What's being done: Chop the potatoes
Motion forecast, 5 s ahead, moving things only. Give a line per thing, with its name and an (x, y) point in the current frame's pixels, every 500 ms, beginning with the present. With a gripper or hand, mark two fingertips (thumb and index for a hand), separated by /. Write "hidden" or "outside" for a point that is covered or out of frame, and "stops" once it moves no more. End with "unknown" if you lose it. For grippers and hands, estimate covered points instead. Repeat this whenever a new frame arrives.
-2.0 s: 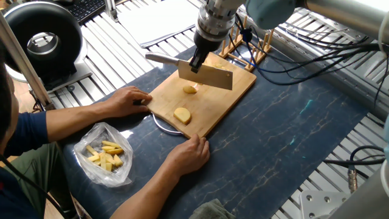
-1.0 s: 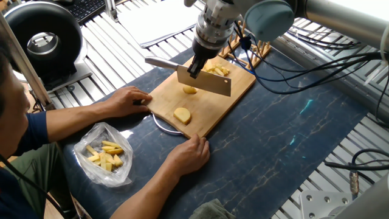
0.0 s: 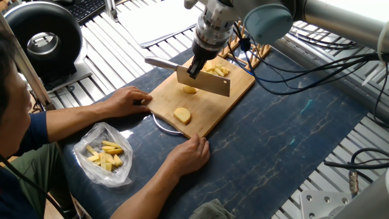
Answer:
gripper: (192, 77)/(193, 77) (192, 78)/(192, 78) (189, 79)/(189, 79) (192, 77)/(192, 77) (194, 72)/(194, 72) (191, 75)/(191, 75) (189, 76)/(189, 76) (189, 77)/(189, 77) (188, 78)/(188, 78) (184, 79)/(184, 79) (189, 74)/(189, 74)

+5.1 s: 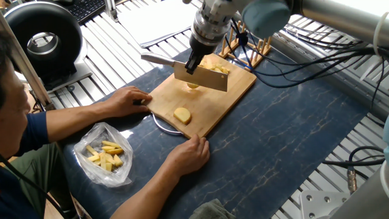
steel cleaver: (191, 73) (190, 72) (189, 71) (188, 71) (188, 70) (187, 70) (187, 69) (187, 68) (188, 66) stops
small potato chunk: (193, 84) (192, 83) (191, 83) (191, 82) (182, 91) hidden hidden (177, 96) (180, 93) (182, 91) (183, 91)
thin potato strip: hidden hidden hidden hidden (201, 92) (201, 92) (198, 83) stops
hand on the left: (148, 109)/(152, 98) (158, 104)/(162, 94) (168, 100)/(172, 90) (177, 95)/(182, 86) (176, 95)/(180, 89) (191, 101)/(199, 94) (184, 102)/(188, 98) (179, 100)/(183, 95) (179, 96)/(184, 91) (180, 93)/(183, 87) (180, 93)/(182, 85)
gripper: (189, 73)/(189, 73) (189, 72)/(189, 72) (188, 72)/(188, 71) (187, 70)/(187, 70) (185, 69)/(185, 69) (184, 69)/(185, 68) (185, 68)/(185, 67) (185, 67)/(185, 67) (186, 65)/(187, 65) stops

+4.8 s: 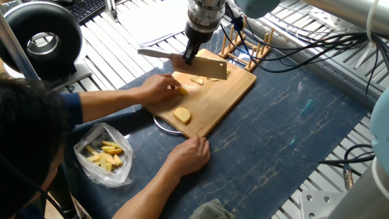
steel cleaver: (190, 64) (187, 64) (187, 62) (187, 62) (187, 62) (182, 66) (183, 69) (183, 71) (182, 74) stops
hand on the left: (180, 92)/(181, 86) (183, 93)/(186, 83) (189, 94)/(194, 84) (191, 98)/(197, 90) (172, 101)/(182, 92) (149, 102)/(151, 96) (146, 106)/(150, 98) stops
gripper: (188, 64)/(188, 63) (185, 64)/(185, 64) (185, 62)/(185, 62) (185, 62)/(185, 62) (185, 62)/(185, 62) (180, 64)/(180, 64) (179, 68)/(179, 68) (179, 69)/(179, 69) (179, 72)/(179, 71) (178, 74)/(178, 74) (177, 74)/(178, 74)

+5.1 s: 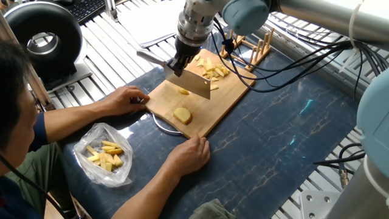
steel cleaver: (181, 75) (181, 75) (181, 75) (181, 76) (181, 76) (181, 77) (182, 78) (185, 80) (193, 80) (191, 77) (189, 80)
gripper: (177, 74)/(178, 74) (177, 74)/(178, 74) (177, 74)/(178, 74) (178, 75)/(178, 75) (180, 76)/(180, 76) (183, 80)/(184, 80) (187, 84)/(187, 84) (186, 84)/(186, 84) (191, 81)/(191, 81) (190, 75)/(190, 75) (187, 78)/(187, 78)

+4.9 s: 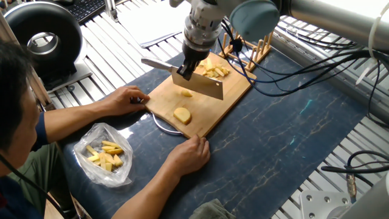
gripper: (187, 78)/(187, 78) (185, 80)/(186, 80) (185, 81)/(185, 81) (185, 84)/(185, 84) (193, 82)/(194, 82) (189, 77)/(190, 77) (185, 80)/(185, 80) (184, 82)/(184, 82) stops

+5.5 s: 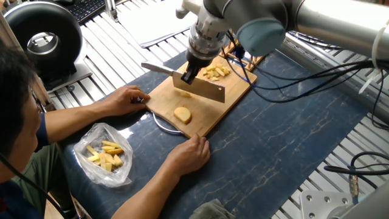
steel cleaver: (190, 83) (188, 79) (187, 80) (186, 81) (185, 82) (185, 82) (185, 84) (186, 85) (193, 76) (192, 73) (184, 77)
gripper: (188, 83)/(188, 82) (187, 78)/(187, 78) (184, 80)/(184, 79) (183, 81)/(184, 81) (184, 82)/(184, 82) (184, 83)/(184, 82) (184, 84)/(184, 84) (189, 85)/(190, 85) (196, 72)/(196, 72) (189, 73)/(189, 73) (181, 78)/(181, 78)

